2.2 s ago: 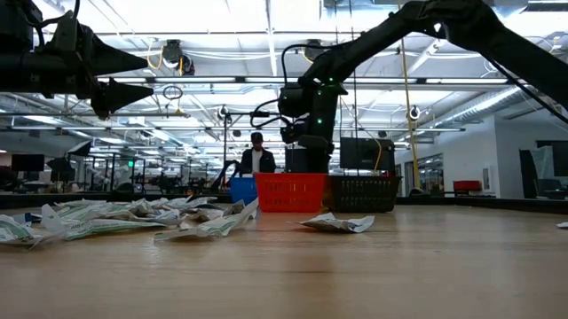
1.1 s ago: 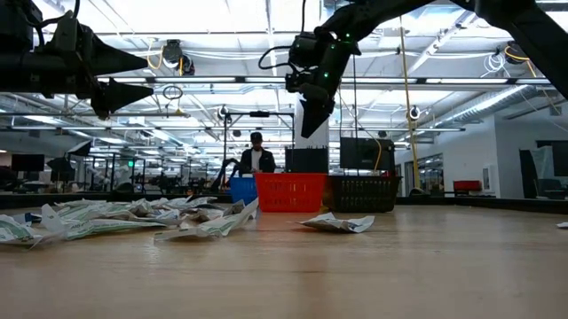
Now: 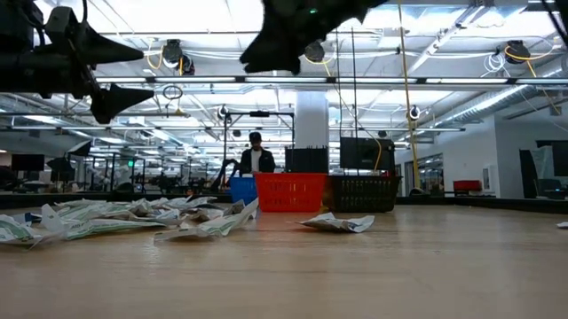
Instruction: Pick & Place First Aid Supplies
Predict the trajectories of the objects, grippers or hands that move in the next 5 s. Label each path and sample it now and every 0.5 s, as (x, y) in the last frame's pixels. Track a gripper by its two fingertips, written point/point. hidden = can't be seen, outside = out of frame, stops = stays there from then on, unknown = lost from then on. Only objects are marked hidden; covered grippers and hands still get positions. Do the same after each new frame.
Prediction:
small white first aid packet: (566, 224) (566, 224) (566, 224) (566, 224) (566, 224) (566, 224) (541, 213) (437, 144) (347, 71) (321, 36) hidden
robot's left gripper: (156, 92)/(145, 55) (157, 92)/(145, 55) (157, 93)/(146, 56) (157, 93)/(146, 56) (157, 93)/(146, 55) (157, 93)/(146, 55) (157, 93)/(146, 55) (157, 93)/(146, 55) (157, 93)/(146, 54) (166, 45)/(154, 4) outside
robot's right gripper: (248, 63)/(253, 71) (325, 55)/(328, 66) (470, 76)/(462, 89) (557, 93)/(536, 108) outside outside outside (430, 127)/(430, 127) (355, 75)/(355, 75) outside outside

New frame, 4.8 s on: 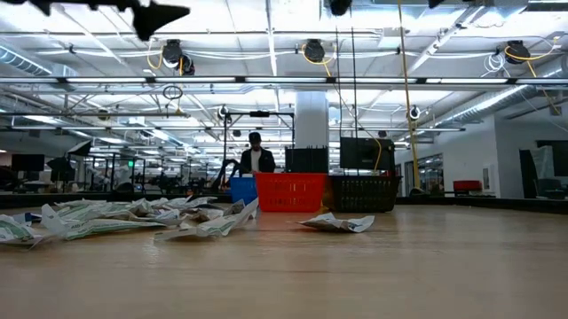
small white first aid packet: hidden hidden hidden hidden hidden (255, 13) (231, 68) (235, 105) (238, 146) (246, 162) hidden
robot's left gripper: (195, 9)/outside outside outside outside outside (264, 15)/(264, 15) (231, 78)/(231, 78) (235, 113)/(235, 113) (241, 151)/(241, 151) (250, 168)/(250, 168) (257, 163)/(262, 164)

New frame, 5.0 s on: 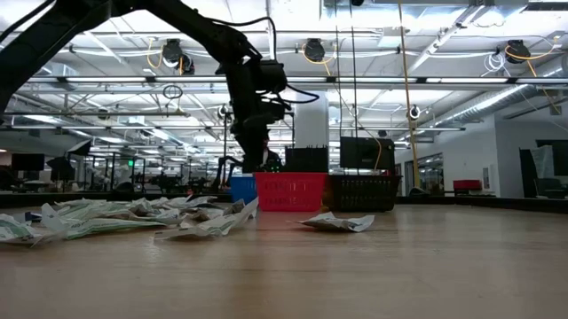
robot's left gripper: (257, 163)/(262, 164) (239, 156)/(242, 152) (225, 149)/(225, 140) (214, 150)/(208, 139) (207, 146)/(201, 135) (209, 146)/(205, 135) (304, 48)/(303, 30) outside outside outside outside

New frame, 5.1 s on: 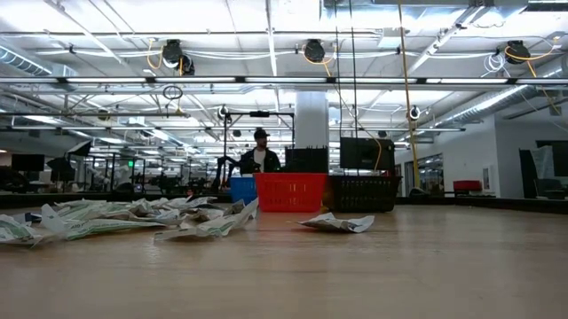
robot's right gripper: outside outside outside outside outside outside outside outside outside (464, 25)/(464, 25) outside

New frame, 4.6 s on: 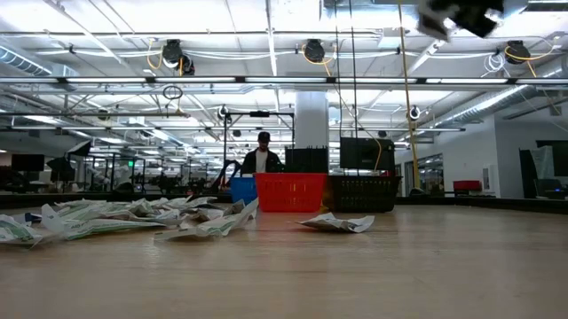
crumpled white first aid packet: (435, 19) hidden hidden hidden hidden hidden hidden (243, 51) (243, 105) (258, 138) hidden
robot's left gripper: outside outside outside outside outside outside outside (238, 49)/(238, 49) (249, 106)/(249, 106) (254, 138)/(254, 138) (251, 167)/(251, 167)
robot's right gripper: (433, 3)/(433, 3) outside outside outside outside outside outside outside outside outside outside

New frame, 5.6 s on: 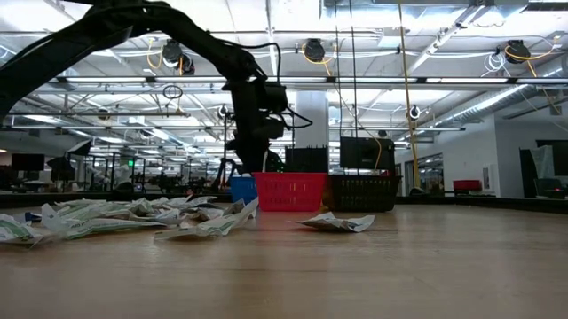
robot's left gripper: (257, 177)/(261, 176) (248, 154)/(253, 150) (243, 122)/(242, 113) (238, 116)/(240, 104) (234, 111)/(235, 98) stops

